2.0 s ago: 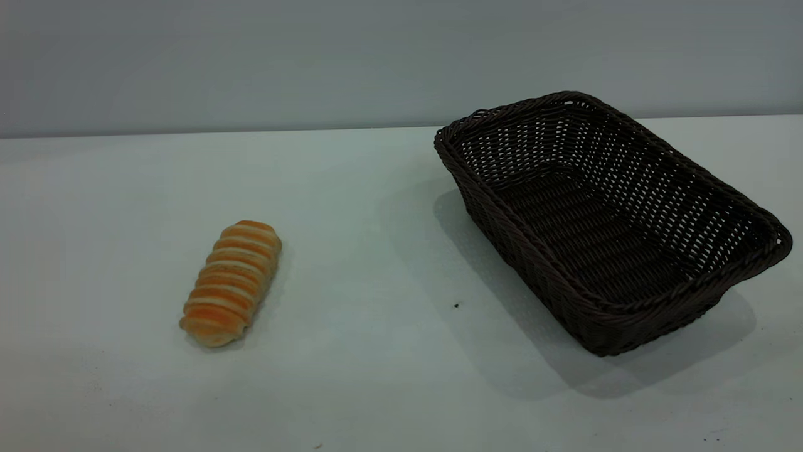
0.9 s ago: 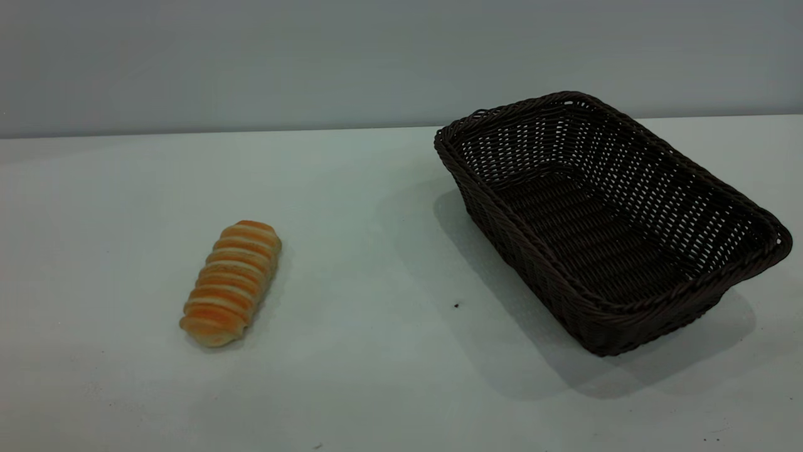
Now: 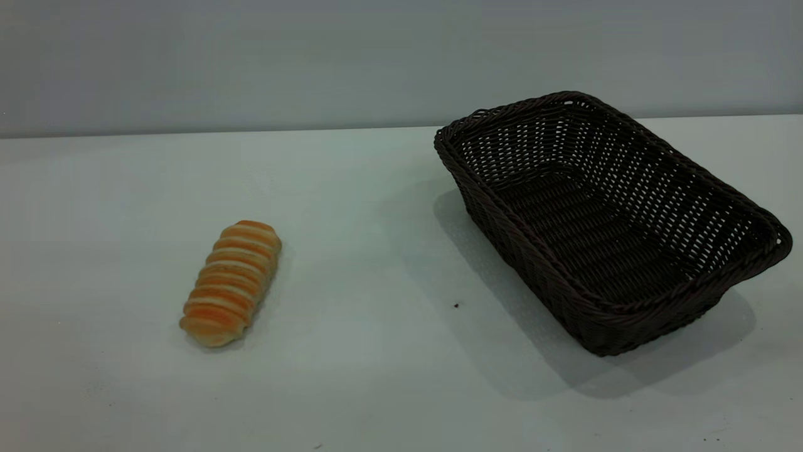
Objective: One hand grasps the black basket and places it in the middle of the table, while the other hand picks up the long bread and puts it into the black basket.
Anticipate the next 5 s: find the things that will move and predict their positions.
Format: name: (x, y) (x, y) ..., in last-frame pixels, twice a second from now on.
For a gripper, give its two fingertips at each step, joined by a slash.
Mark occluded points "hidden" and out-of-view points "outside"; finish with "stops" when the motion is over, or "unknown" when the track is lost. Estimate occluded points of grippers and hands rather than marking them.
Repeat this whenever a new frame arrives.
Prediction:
black wicker basket: (610, 222) (610, 222) (610, 222) (610, 222) (590, 227) (544, 231) (484, 237) (458, 251) stops
long striped bread: (231, 282) (231, 282) (231, 282) (231, 282) (231, 282) (231, 282) (231, 282) (231, 282) (231, 282) (231, 282) (255, 270)
robot's left gripper: outside outside outside outside outside outside outside outside (115, 217)/(166, 221) (196, 267)/(240, 271) (219, 290)/(228, 291)
robot's right gripper: outside outside (685, 248)/(744, 301) (666, 275)/(703, 320) (677, 305)/(684, 314) (666, 269)/(675, 275) (590, 245)/(598, 248) (569, 246)/(594, 251) (618, 72)/(658, 75) outside outside

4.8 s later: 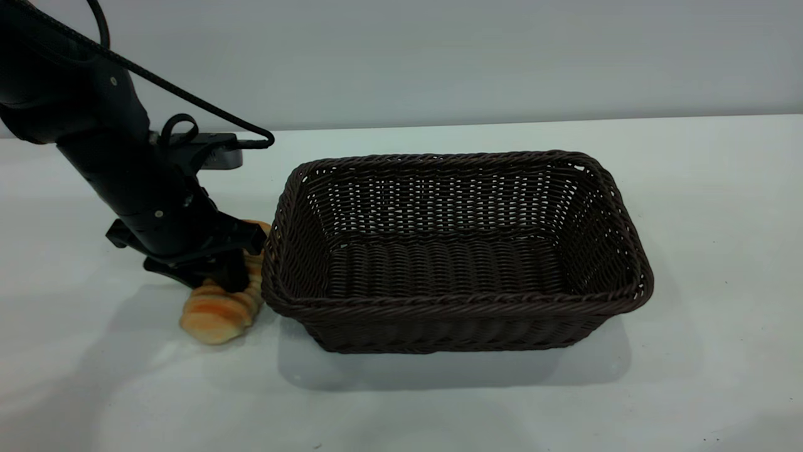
long striped bread: (231, 282) (306, 244) (382, 206) (418, 226) (418, 265) stops
robot's left gripper: (211, 292)/(240, 295) (175, 185)/(183, 187) (341, 135)/(349, 138) (393, 210)/(422, 225) (323, 81)/(379, 111) outside outside outside outside outside outside

